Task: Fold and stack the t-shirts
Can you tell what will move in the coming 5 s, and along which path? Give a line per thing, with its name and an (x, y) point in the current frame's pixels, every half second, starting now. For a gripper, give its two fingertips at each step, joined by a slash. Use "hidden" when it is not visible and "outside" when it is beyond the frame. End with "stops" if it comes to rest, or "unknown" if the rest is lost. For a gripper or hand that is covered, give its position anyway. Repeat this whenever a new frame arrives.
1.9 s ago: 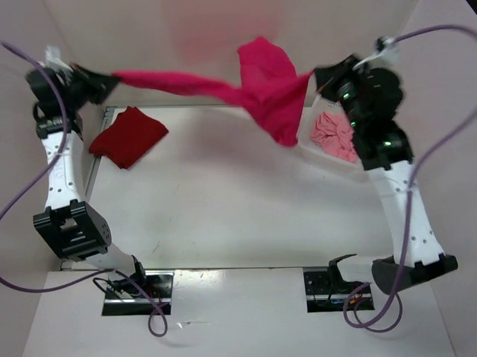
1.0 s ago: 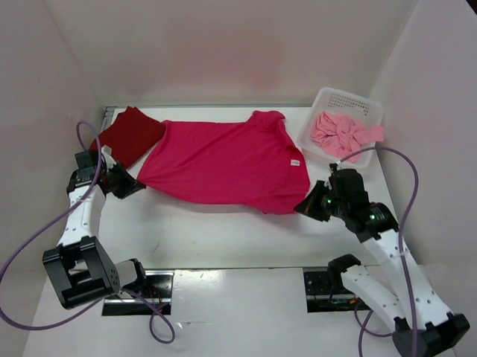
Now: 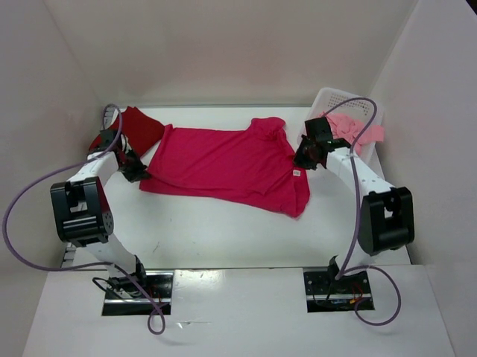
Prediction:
magenta t-shirt: (233, 165) (233, 164) (232, 164) (231, 165) (225, 169) (220, 172) stops
robot's left gripper: (150, 176)/(150, 176) (152, 172)/(158, 167) (143, 180)/(153, 172) (150, 184)/(150, 184) (133, 201)/(133, 201) (135, 206)/(139, 200) (138, 204)/(138, 204) stops
robot's right gripper: (295, 165)/(295, 165) (300, 156)/(300, 156) (299, 143)/(301, 144) (299, 194)/(307, 200) (292, 210)/(299, 216) (283, 221)/(286, 223) (284, 211)/(286, 212) (284, 218)/(288, 221) (288, 195)/(288, 195) (292, 184)/(296, 187) (293, 201)/(300, 207)

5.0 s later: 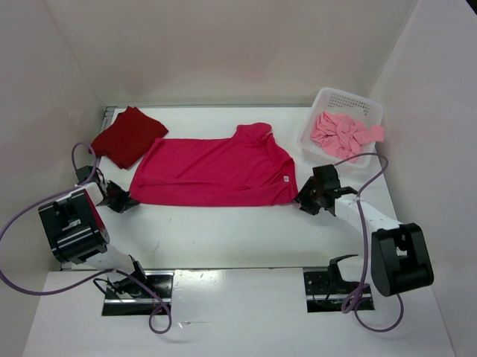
magenta t-shirt: (220, 170) (221, 170) (232, 177) (238, 181) stops
robot's left gripper: (137, 202)/(137, 202) (138, 204)/(138, 204) (138, 219)/(147, 201) (176, 174)/(180, 171) (183, 200)/(189, 198) (181, 202)/(187, 199) (182, 200)/(187, 198) (181, 199)/(186, 196) (177, 199)/(183, 196) (176, 199)/(182, 196) (167, 183)/(179, 175)
robot's right gripper: (293, 201)/(300, 207) (298, 201)/(298, 201) (306, 201)/(313, 213) (298, 199)/(300, 201) (293, 191)/(297, 193) (288, 192)/(292, 195) (288, 193)/(293, 197) (286, 196)/(287, 197) (283, 178)/(283, 178) (277, 164)/(280, 167) (283, 177)/(283, 177)

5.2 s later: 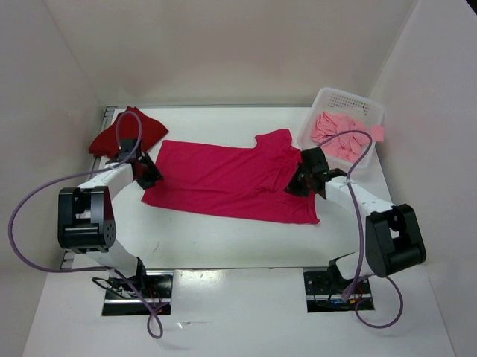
magenta t-shirt: (238, 180) (238, 180) (238, 180) (238, 180) (238, 180) (238, 180) (238, 180) (238, 180) (238, 180) (237, 180) (226, 186)
robot's left gripper: (156, 184)/(163, 179) (154, 191)/(159, 187) (158, 182)/(158, 182) (158, 172)/(160, 169) (147, 178)/(157, 164) (148, 195)/(158, 183) (144, 196)/(152, 187) (136, 199)/(143, 189) (136, 200)/(143, 191) (166, 180)/(168, 178) (152, 198)/(154, 195)
robot's right gripper: (285, 190)/(285, 190) (284, 189)/(285, 190) (283, 189)/(286, 190) (273, 194)/(278, 196) (268, 185)/(272, 187) (263, 166)/(265, 167) (265, 166)/(265, 166) (269, 177)/(269, 177) (256, 167)/(257, 167) (262, 170)/(262, 170) (242, 205)/(242, 205)

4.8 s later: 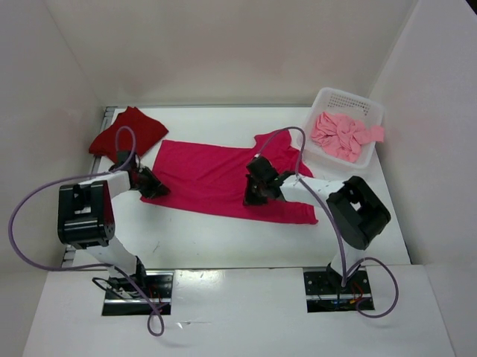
magenta t-shirt: (236, 180) (209, 195) (223, 210) (227, 213) stops
white plastic basket: (341, 129) (341, 129) (341, 129) (342, 129) (346, 129) (351, 129) stops
robot's left gripper: (166, 193)/(168, 191) (142, 213)/(144, 208) (145, 209)/(149, 201) (145, 164)/(145, 164) (135, 167)/(148, 156) (137, 163)/(146, 157) (142, 167)/(150, 164) (143, 173)/(150, 170) (145, 171)/(148, 170) (150, 170)/(150, 170) (139, 172)/(148, 168)
robot's right gripper: (244, 203)/(244, 203) (230, 217)/(230, 217) (254, 241)/(257, 241) (286, 156)/(286, 156) (297, 137)/(297, 137) (306, 137)/(307, 137) (283, 151)/(286, 152) (271, 154)/(278, 157) (271, 153)/(274, 154) (272, 152)/(272, 152) (277, 143)/(277, 143)

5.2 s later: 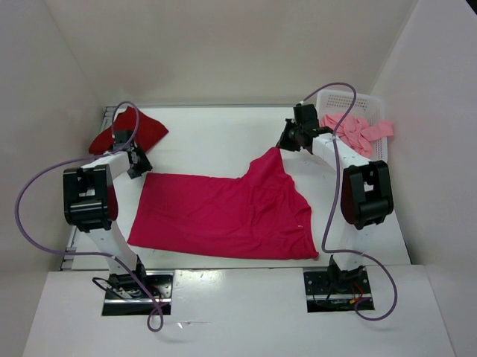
magenta t-shirt: (227, 213) (227, 213) (225, 215) (222, 222) (222, 226) stops
robot's left gripper: (141, 174)/(149, 170) (149, 172)/(149, 172) (146, 167)/(146, 167) (141, 176)/(141, 176) (138, 193)/(138, 193) (128, 187)/(134, 183) (145, 183)/(157, 177) (152, 191)/(161, 188) (158, 191)/(158, 191) stops
robot's right gripper: (277, 146)/(277, 146) (276, 150)/(276, 150) (289, 166)/(289, 166) (288, 200)/(288, 200) (285, 224)/(285, 224) (282, 251)/(282, 251) (285, 236)/(287, 238) (302, 192)/(311, 199) (296, 200)/(297, 200) (289, 189)/(301, 194) (274, 203)/(287, 205)

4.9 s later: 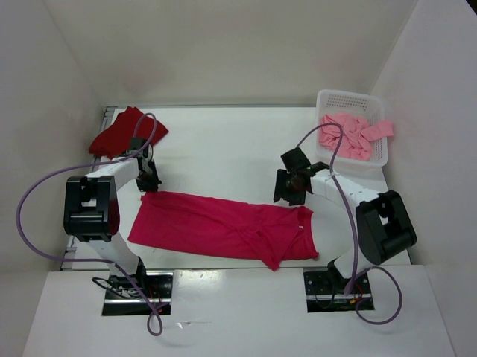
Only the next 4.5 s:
magenta t-shirt: (222, 229) (222, 229) (225, 200) (221, 189) (219, 184) stops
robot's left gripper: (156, 191)/(156, 191) (157, 191)/(157, 191) (153, 179)/(153, 179) (135, 173)/(152, 165) (179, 163)/(183, 162) (220, 192)/(223, 192) (217, 200)/(221, 200) (214, 202)/(218, 201) (199, 185)/(205, 183) (155, 183)/(157, 182)
robot's right gripper: (275, 201)/(289, 204) (278, 208)/(278, 208) (269, 171)/(269, 171) (267, 152)/(275, 154) (286, 150)/(287, 151) (277, 160)/(285, 163) (280, 159)/(280, 159) (278, 145)/(285, 148) (266, 141)/(266, 141) (241, 165)/(248, 165)

